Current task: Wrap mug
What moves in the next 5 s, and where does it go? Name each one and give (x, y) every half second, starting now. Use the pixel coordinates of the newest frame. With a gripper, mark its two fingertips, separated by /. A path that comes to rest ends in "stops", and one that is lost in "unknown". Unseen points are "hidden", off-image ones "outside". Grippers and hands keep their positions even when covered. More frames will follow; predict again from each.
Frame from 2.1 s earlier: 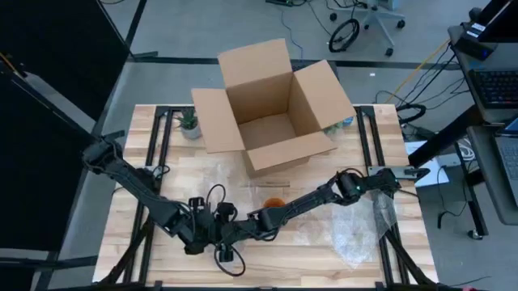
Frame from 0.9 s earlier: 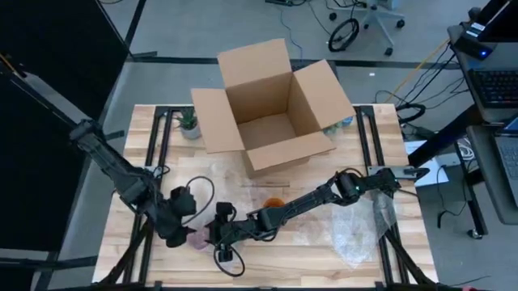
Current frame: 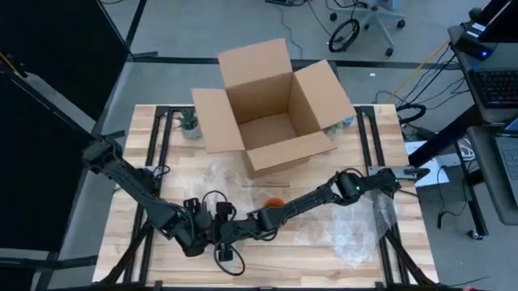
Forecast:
left gripper: (210, 229)/(208, 238) (211, 231)/(210, 234) (209, 231)/(208, 234) (203, 228)/(202, 232) (193, 229)/(193, 232) (194, 232)/(193, 235) (199, 232)/(197, 235) (204, 231)/(202, 236) (209, 231)/(207, 236) (207, 230)/(206, 235) (204, 229)/(203, 233)

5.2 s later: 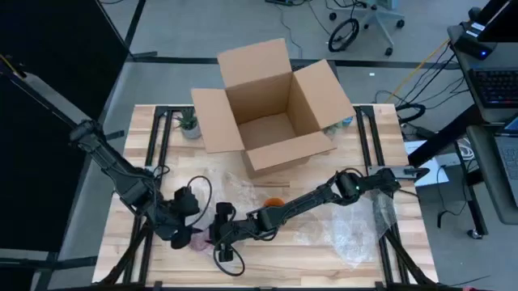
pink mug: (200, 238) (200, 238) (200, 239) (200, 240) (200, 240) hidden hidden hidden hidden (206, 252) (206, 253)
clear bubble wrap sheet: (220, 205) (220, 205) (220, 205) (218, 206) (217, 206) (216, 207) (216, 208) (215, 209) (213, 212) (208, 218) (205, 222)
left gripper: (202, 229)/(202, 232) (199, 240)/(198, 243) (200, 241)/(199, 245) (200, 237)/(199, 241) (201, 240)/(200, 243) (209, 240)/(208, 243) (211, 240)/(210, 243) (211, 240)/(210, 243) (212, 239)/(211, 243) (213, 237)/(212, 241) (212, 234)/(211, 238)
right gripper: (206, 238)/(206, 242) (206, 238)/(206, 242) (206, 238)/(206, 242) (206, 238)/(206, 242) (206, 238)/(206, 242) (206, 238)/(206, 242) (207, 233)/(207, 242) (208, 222)/(208, 241) (208, 216)/(207, 236) stops

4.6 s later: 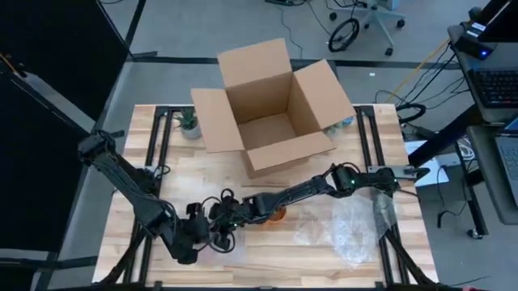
left gripper: (213, 237)/(212, 240) (210, 232)/(210, 236) (204, 231)/(204, 235) (201, 246)/(200, 250) (206, 257)/(206, 261) (208, 257)/(208, 261) (207, 256)/(207, 260) (202, 254)/(202, 258) (197, 251)/(197, 254) (200, 247)/(200, 250) (207, 245)/(207, 248)
right gripper: (210, 217)/(209, 238) (209, 216)/(208, 237) (208, 216)/(207, 236) (209, 218)/(208, 238) (208, 218)/(208, 238) (207, 224)/(208, 243) (208, 229)/(211, 247) (210, 231)/(213, 247) (210, 235)/(214, 249) (213, 234)/(217, 247) (212, 232)/(215, 246)

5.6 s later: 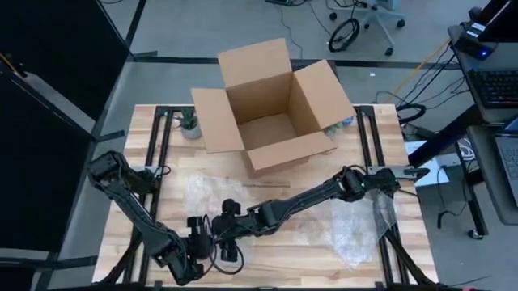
clear bubble wrap sheet: (216, 219) (216, 219) (216, 220) (215, 220) (216, 220) (218, 220) (217, 220) (215, 220) (209, 222) (206, 223) (204, 224)
left gripper: (215, 242)/(215, 247) (214, 241)/(215, 246) (213, 239)/(214, 245) (212, 238)/(214, 245) (214, 238)/(214, 247) (217, 238)/(218, 246) (217, 240)/(217, 244) (214, 237)/(215, 242) (206, 231)/(207, 235) (198, 217)/(201, 222) (200, 201)/(201, 212)
right gripper: (212, 230)/(214, 245) (212, 232)/(213, 244) (212, 233)/(213, 243) (212, 234)/(213, 242) (212, 234)/(213, 242) (212, 234)/(213, 242) (211, 232)/(212, 242) (212, 231)/(213, 242) (213, 233)/(214, 242) (214, 241)/(215, 245) (214, 246)/(215, 250)

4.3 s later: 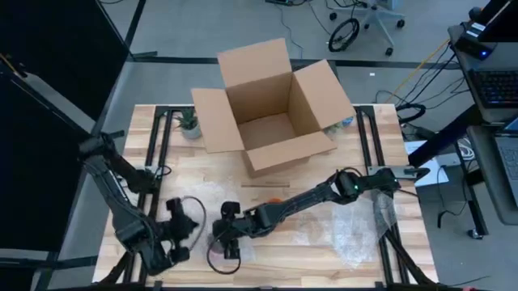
clear bubble wrap sheet: (206, 223) (205, 224) (204, 225) (204, 225) (205, 224) (206, 223) (207, 230) (210, 236) (211, 242) stops
left gripper: (197, 223)/(199, 226) (200, 208)/(203, 216) (199, 192)/(198, 206) (197, 183)/(194, 199) (201, 187)/(199, 195) (209, 189)/(208, 192) (210, 216)/(209, 219) (219, 237)/(219, 240) (212, 244)/(211, 247) stops
right gripper: (214, 238)/(215, 242) (214, 245)/(215, 249) (214, 247)/(215, 251) (214, 247)/(215, 251) (214, 247)/(215, 251) (215, 240)/(215, 244) (215, 241)/(215, 245) (215, 243)/(215, 247) (212, 237)/(215, 247) (222, 248)/(226, 262) (223, 259)/(227, 275)

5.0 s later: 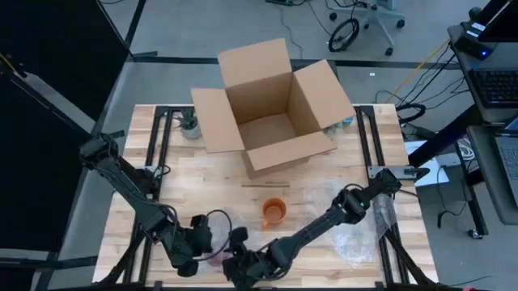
clear bubble wrap sheet: (212, 242) (212, 245) (212, 247) (212, 249) (211, 249) (209, 250) (206, 250) (204, 251) stops
left gripper: (211, 247)/(210, 250) (215, 252)/(214, 256) (219, 258)/(219, 262) (221, 261)/(221, 265) (217, 254)/(217, 258) (211, 246)/(211, 250) (209, 243)/(209, 247) (213, 239)/(213, 243) (223, 245)/(223, 249) (224, 245)/(223, 249) (220, 247)/(219, 251)
right gripper: (223, 259)/(227, 275) (224, 257)/(227, 272) (224, 255)/(227, 269) (223, 252)/(225, 264) (221, 250)/(223, 258) stops

